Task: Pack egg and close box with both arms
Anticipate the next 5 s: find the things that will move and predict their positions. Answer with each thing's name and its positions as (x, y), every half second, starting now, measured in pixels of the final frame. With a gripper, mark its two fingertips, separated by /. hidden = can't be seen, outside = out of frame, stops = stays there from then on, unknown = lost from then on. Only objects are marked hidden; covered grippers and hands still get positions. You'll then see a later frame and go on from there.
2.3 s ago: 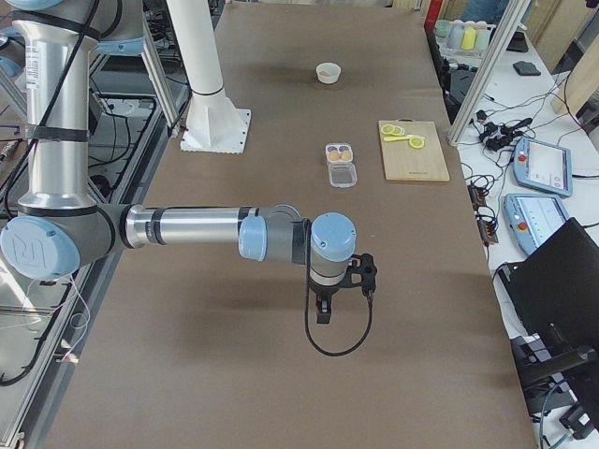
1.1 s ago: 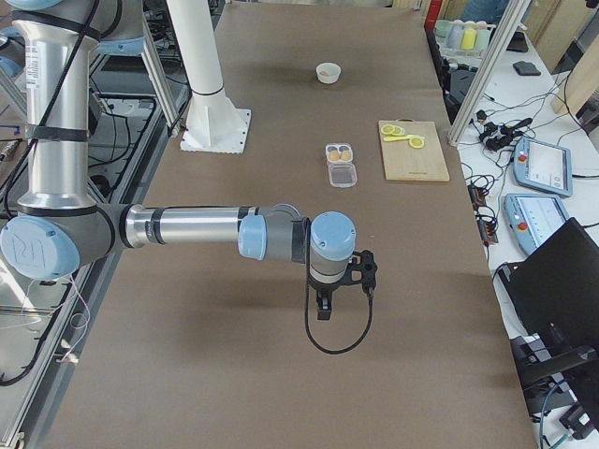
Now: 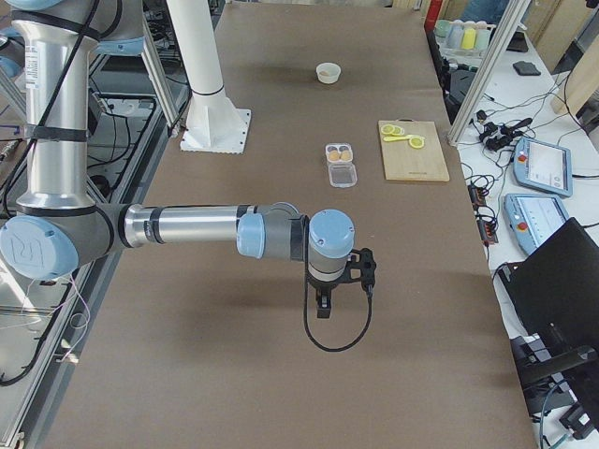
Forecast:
robot's left gripper: outside/(333, 0) outside/(333, 0) outside outside outside (357, 18)/(361, 22) (342, 48)/(342, 56) (335, 58)/(334, 65) (331, 63)/(328, 70) (329, 67)/(327, 75) (328, 69)/(326, 76)
robot's right gripper: (321, 276)/(322, 310) (319, 277)/(320, 311) (320, 276)/(321, 310) (323, 274)/(324, 308) (328, 266)/(330, 300) (341, 236)/(343, 267) (344, 199)/(344, 228) (343, 185)/(342, 212) (342, 178)/(340, 204) stops

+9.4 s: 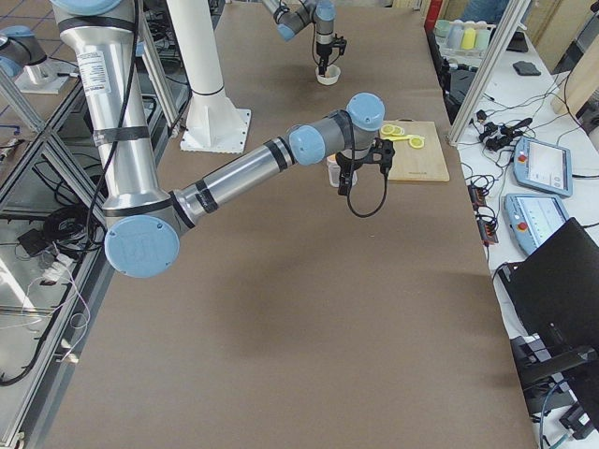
brown egg: (325, 73) (324, 67) (328, 62) (339, 63) (334, 92) hidden hidden hidden hidden hidden hidden
robot's left gripper: (323, 76)/(321, 81) (322, 73)/(320, 77) (327, 58)/(326, 62) (339, 62)/(339, 64) (335, 97)/(335, 100) (332, 115)/(332, 119) (337, 128)/(338, 132) (340, 132)/(340, 136) (344, 135)/(345, 140) stops

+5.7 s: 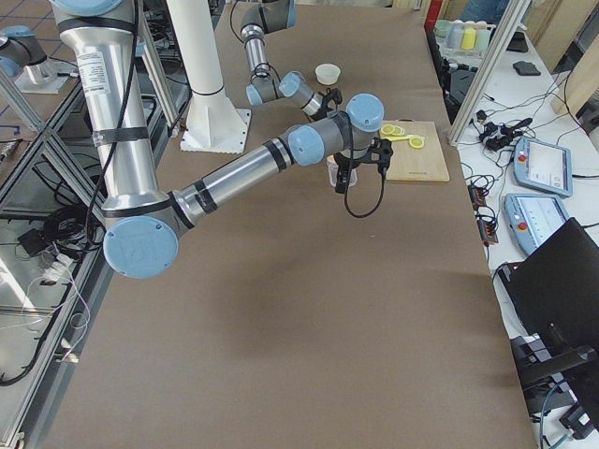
robot's left gripper: (350, 136)/(350, 141) (349, 136)/(350, 141) (349, 136)/(350, 141) (348, 134)/(350, 142) (348, 132)/(350, 141) (353, 127)/(355, 135) (354, 125)/(357, 132) (357, 118)/(362, 123) stops
robot's right gripper: (341, 163)/(338, 189) (341, 163)/(338, 189) (341, 162)/(338, 189) (341, 162)/(338, 189) (341, 162)/(338, 189) (342, 162)/(340, 189) (353, 156)/(355, 183) (358, 149)/(362, 176) (361, 164)/(365, 190) (359, 171)/(360, 196) (356, 165)/(354, 189)

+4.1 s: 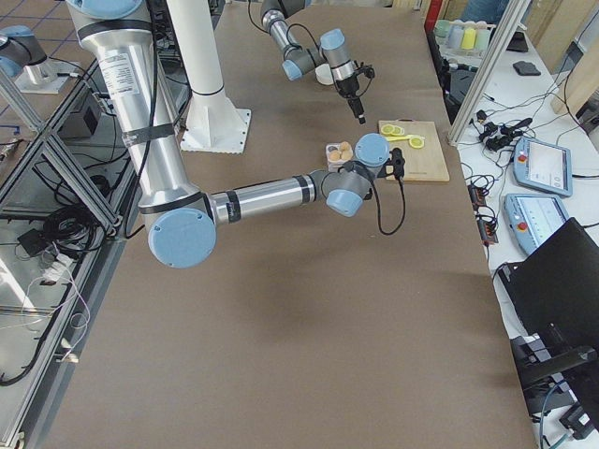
robot's right gripper: (360, 166)/(364, 192) (358, 169)/(358, 194) (355, 166)/(353, 190) (352, 169)/(349, 192) (348, 170)/(344, 193) (348, 168)/(344, 189) (348, 169)/(344, 190) (348, 172)/(344, 193) (347, 176)/(344, 190) stops

